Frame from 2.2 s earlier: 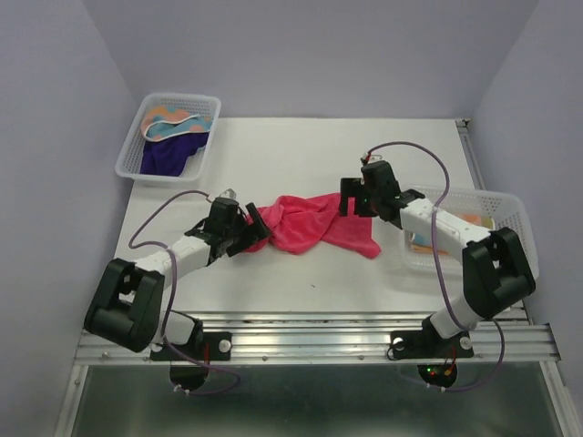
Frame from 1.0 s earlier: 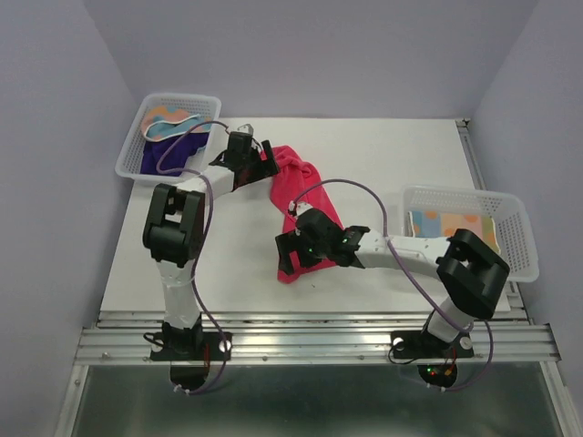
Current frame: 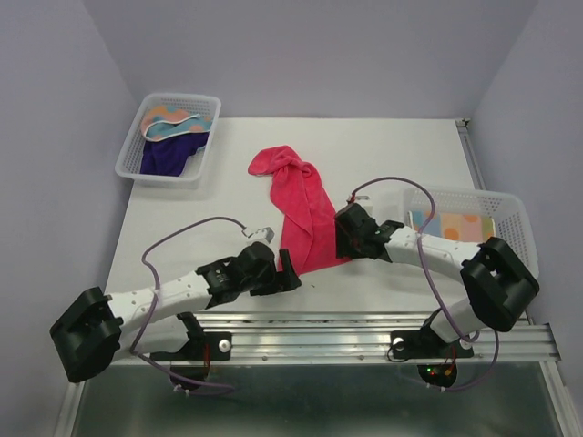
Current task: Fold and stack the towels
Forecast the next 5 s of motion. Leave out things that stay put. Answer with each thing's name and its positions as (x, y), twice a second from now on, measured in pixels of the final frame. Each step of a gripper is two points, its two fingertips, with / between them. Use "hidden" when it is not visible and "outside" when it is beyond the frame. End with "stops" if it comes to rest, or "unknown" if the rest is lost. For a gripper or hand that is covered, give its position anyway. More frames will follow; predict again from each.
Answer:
pink-red towel: (303, 211) (303, 211) (303, 211) (302, 201) (301, 187) (281, 182) (289, 136) (293, 130) (296, 208) (290, 202) (285, 190)
robot's left gripper: (275, 285)/(300, 281) (282, 286)/(299, 283) (293, 280)/(293, 280) (300, 249)/(300, 249) (256, 149)/(256, 149) (228, 97)/(228, 97) (243, 63)/(243, 63) (217, 88)/(217, 88) (213, 118)/(213, 118) (247, 101)/(247, 101) (261, 102)/(261, 102)
robot's right gripper: (340, 250)/(359, 250) (343, 250)/(353, 250) (341, 251)/(344, 251) (345, 242)/(345, 242) (357, 157)/(357, 157) (338, 97)/(338, 97) (352, 54)/(352, 54) (381, 73)/(381, 73) (373, 110)/(373, 110) (332, 108)/(332, 108) (335, 118)/(335, 118)

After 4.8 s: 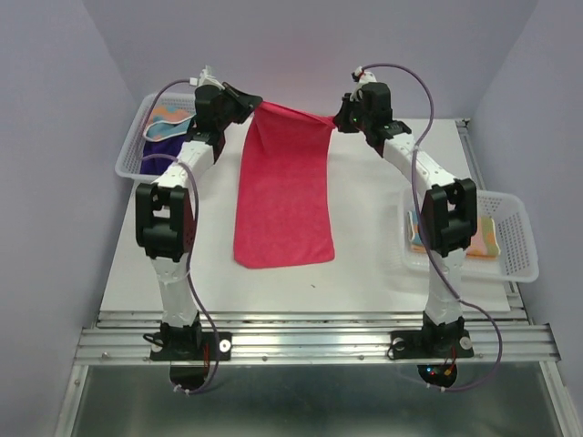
pink-red towel: (285, 189) (283, 191) (283, 206) (283, 213) stops
robot's left gripper: (259, 98)/(259, 98) (254, 112)/(254, 112) (245, 149)/(245, 149) (242, 185)/(242, 185) (243, 201)/(243, 201) (244, 223)/(244, 223) (241, 248)/(245, 240) (226, 241)/(240, 219) (247, 146)/(274, 139) (238, 169)/(263, 164) (236, 170)/(258, 164)
robot's right gripper: (336, 118)/(336, 118) (329, 120)/(329, 120) (329, 149)/(329, 149) (326, 180)/(326, 180) (330, 200)/(330, 200) (329, 221)/(329, 221) (326, 239)/(332, 240) (319, 232)/(344, 233) (309, 173)/(335, 173) (314, 172)/(334, 169) (322, 171)/(324, 171)

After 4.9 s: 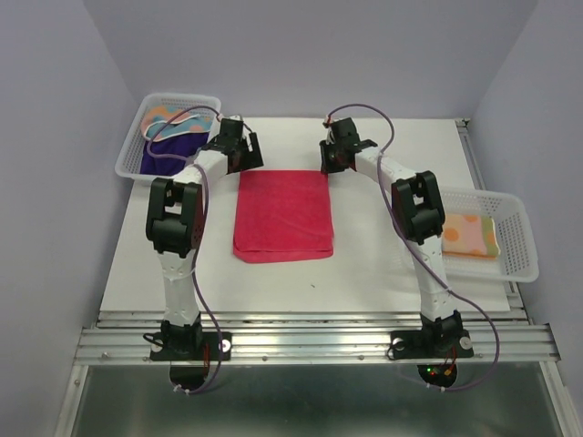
pink-red towel: (283, 216) (283, 216) (283, 216) (283, 217) (283, 224) (283, 234) (283, 236) (283, 237) (283, 237) (291, 237) (310, 237)
robot's left gripper: (236, 169)/(259, 164) (240, 174)/(255, 171) (245, 172)/(247, 172) (246, 175)/(247, 174) (242, 184)/(243, 184) (236, 213)/(237, 212) (237, 229)/(238, 229) (223, 237)/(245, 225) (219, 242)/(242, 228) (216, 240)/(239, 226) (216, 238)/(239, 224)
robot's right gripper: (321, 171)/(325, 171) (323, 171)/(323, 171) (323, 172)/(323, 172) (323, 177)/(323, 177) (326, 187)/(326, 187) (326, 220)/(326, 220) (326, 230)/(326, 230) (317, 254)/(340, 250) (317, 234)/(338, 233) (323, 237)/(328, 237) (349, 233)/(350, 233)

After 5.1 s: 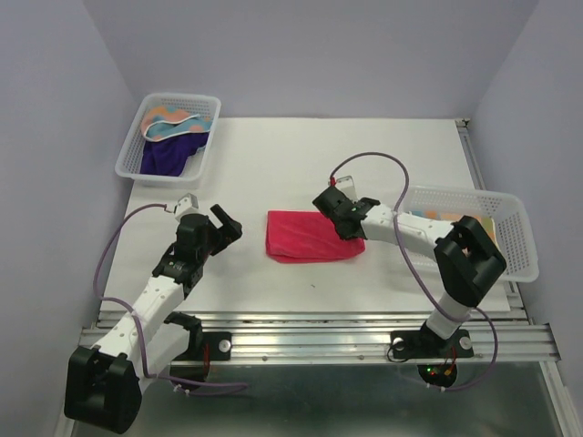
pink-red towel: (314, 237) (351, 233) (381, 225) (411, 217) (423, 219) (426, 221) (431, 224) (444, 234) (447, 234) (453, 235) (457, 236)
robot's left gripper: (216, 238)/(239, 224) (215, 239)/(239, 225) (215, 239)/(238, 225) (215, 238)/(238, 224) (215, 237)/(239, 223) (218, 236)/(241, 224) (219, 235)/(243, 223) (219, 235)/(242, 223) (218, 235)/(242, 223) (215, 236)/(239, 223) (192, 169)/(217, 150)
robot's right gripper: (355, 229)/(356, 229) (387, 210)/(388, 210) (427, 194)/(428, 194) (456, 194)/(457, 194) (470, 204)/(471, 204) (477, 217)/(478, 217) (480, 219)/(482, 219) (487, 222)/(488, 221) (499, 219)/(500, 219) (485, 216)/(520, 214) (440, 153)/(476, 161)

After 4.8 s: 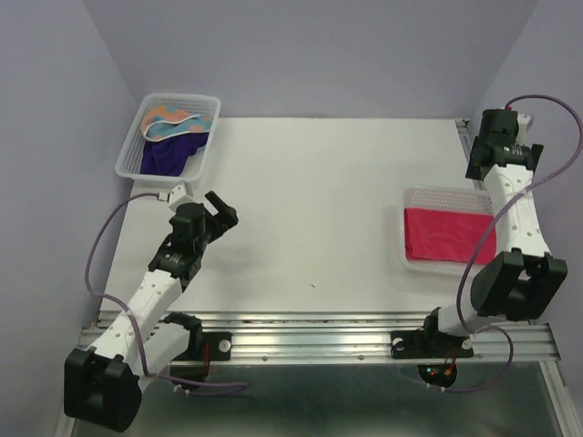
blue and orange polka-dot towel: (175, 123) (175, 123) (175, 123) (175, 123) (175, 123) (175, 122) (180, 102) (206, 105) (253, 157) (291, 199) (291, 199)
robot's left gripper: (209, 224)/(233, 209) (155, 127)/(179, 105) (144, 136)/(164, 119) (151, 129)/(165, 116) (159, 121)/(162, 119) (163, 123)/(163, 123) (147, 61)/(147, 61) (216, 11)/(216, 11) (242, 120)/(258, 113) (216, 154)/(239, 140) (256, 224)/(279, 216)
robot's right gripper: (488, 176)/(525, 184) (364, 167)/(396, 166) (340, 163)/(369, 160) (340, 164)/(369, 161) (341, 165)/(371, 162) (343, 171)/(373, 168) (346, 171)/(376, 168) (352, 175)/(382, 174) (365, 178)/(396, 179) (341, 205)/(369, 201) (324, 194)/(350, 195)

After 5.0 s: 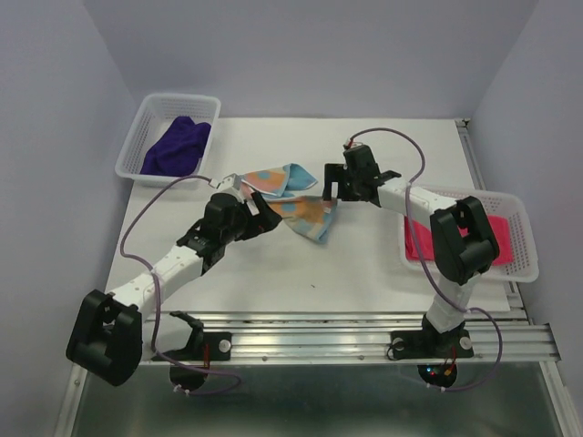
blue and orange polka-dot towel: (291, 199) (291, 199) (291, 199) (307, 189) (305, 199) (299, 215) (302, 225) stops
robot's left gripper: (256, 224)/(280, 217) (257, 234)/(281, 227) (259, 234)/(283, 227) (271, 239)/(296, 235) (285, 228)/(310, 225) (236, 258)/(257, 243) (249, 273)/(273, 261) (270, 287)/(293, 281) (277, 281)/(291, 279) (290, 282)/(290, 282) (279, 281)/(279, 281)
robot's right gripper: (324, 194)/(350, 195) (323, 194)/(337, 195) (328, 202)/(328, 202) (337, 169)/(337, 169) (339, 165)/(339, 165) (276, 256)/(282, 252) (291, 247)/(318, 239) (329, 236)/(358, 238) (332, 238)/(361, 239) (336, 237)/(365, 240) (337, 241)/(366, 242)

